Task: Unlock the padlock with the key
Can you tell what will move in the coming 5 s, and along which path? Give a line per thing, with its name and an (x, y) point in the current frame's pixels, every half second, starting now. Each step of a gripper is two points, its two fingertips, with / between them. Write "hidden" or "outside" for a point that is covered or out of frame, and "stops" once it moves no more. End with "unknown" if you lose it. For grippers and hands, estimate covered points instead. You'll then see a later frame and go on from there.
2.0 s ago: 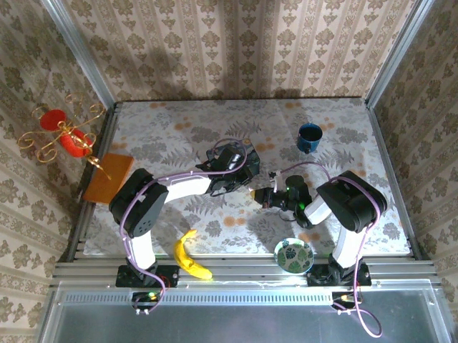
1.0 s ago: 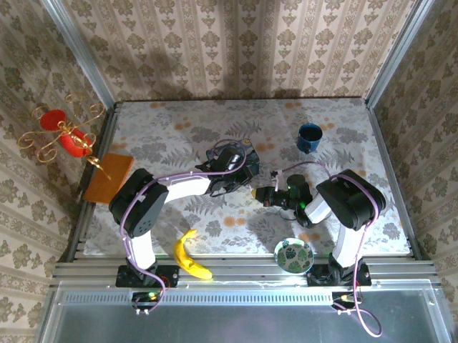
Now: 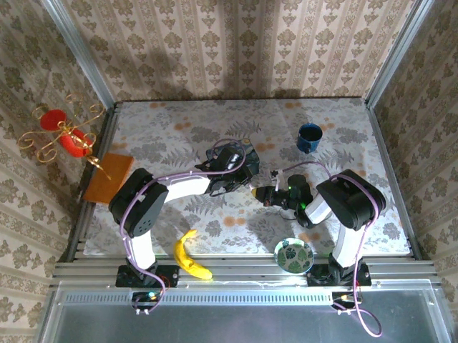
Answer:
right gripper: (253, 191)/(255, 189) (251, 190)/(253, 187) (251, 189)/(253, 186) (252, 187)/(254, 184) (252, 185)/(254, 182) (250, 184)/(253, 182) (250, 184)/(252, 180) (248, 182)/(250, 179) (250, 183)/(252, 179) (255, 182)/(257, 178) (254, 186)/(256, 183)

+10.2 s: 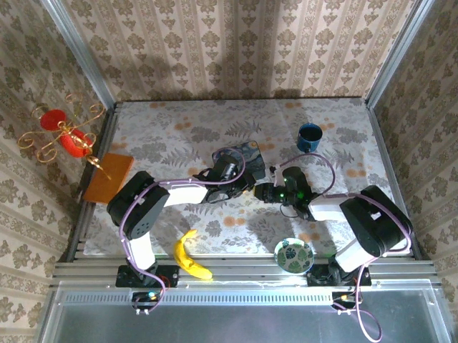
left gripper: (246, 190)/(254, 182) (244, 189)/(252, 182) (243, 187)/(250, 179) (241, 186)/(249, 178) (242, 187)/(250, 178) (244, 188)/(252, 179) (244, 189)/(252, 179) (245, 189)/(253, 179) (245, 191)/(256, 179) (234, 190)/(249, 174) (221, 180)/(230, 170)
right gripper: (253, 191)/(255, 187) (251, 189)/(253, 186) (251, 188)/(253, 184) (251, 187)/(253, 183) (255, 186)/(256, 182) (261, 186)/(262, 181) (271, 184)/(271, 178) (273, 189)/(274, 182) (271, 188)/(272, 182) (267, 187)/(267, 180) (257, 185)/(257, 179)

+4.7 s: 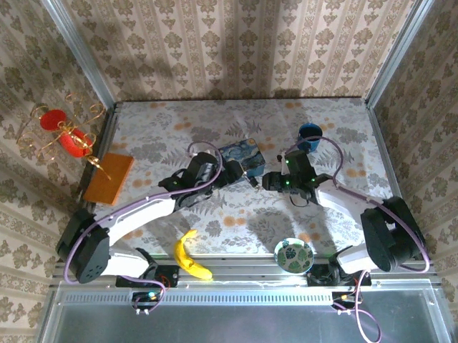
left gripper: (228, 184)/(242, 172) (217, 176)/(222, 168) (217, 174)/(223, 165) (218, 172)/(224, 163) (218, 170)/(224, 161) (223, 168)/(229, 157) (224, 167)/(232, 156) (224, 168)/(231, 158) (224, 174)/(230, 164) stops
right gripper: (263, 186)/(263, 179) (253, 185)/(252, 179) (252, 185)/(251, 178) (251, 185)/(250, 178) (251, 184)/(250, 177) (251, 183)/(252, 177) stops

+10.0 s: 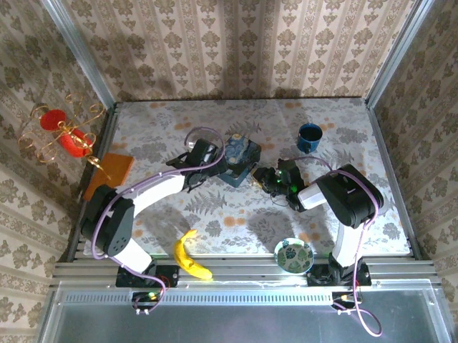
small black padlock: (256, 174) (256, 174) (256, 174) (258, 173) (272, 169) (288, 178) (293, 184) stops
small silver key: (261, 181) (261, 181) (261, 181) (263, 180) (278, 175) (291, 179) hidden hidden hidden hidden (297, 184)
left gripper: (222, 173)/(228, 164) (232, 179)/(239, 169) (231, 179)/(238, 169) (229, 178)/(235, 168) (225, 179)/(232, 170) (223, 180)/(229, 170) (221, 179)/(228, 170) (219, 179)/(226, 169) (218, 178)/(224, 168) (219, 177)/(225, 167) (221, 174)/(227, 165)
right gripper: (253, 177)/(258, 171) (253, 177)/(258, 171) (253, 177)/(258, 171) (255, 177)/(260, 170) (269, 173)/(273, 166) (285, 181)/(290, 175) (292, 187)/(295, 180) (290, 188)/(292, 181) (285, 185)/(286, 174) (273, 173)/(273, 160) (251, 148)/(251, 139)

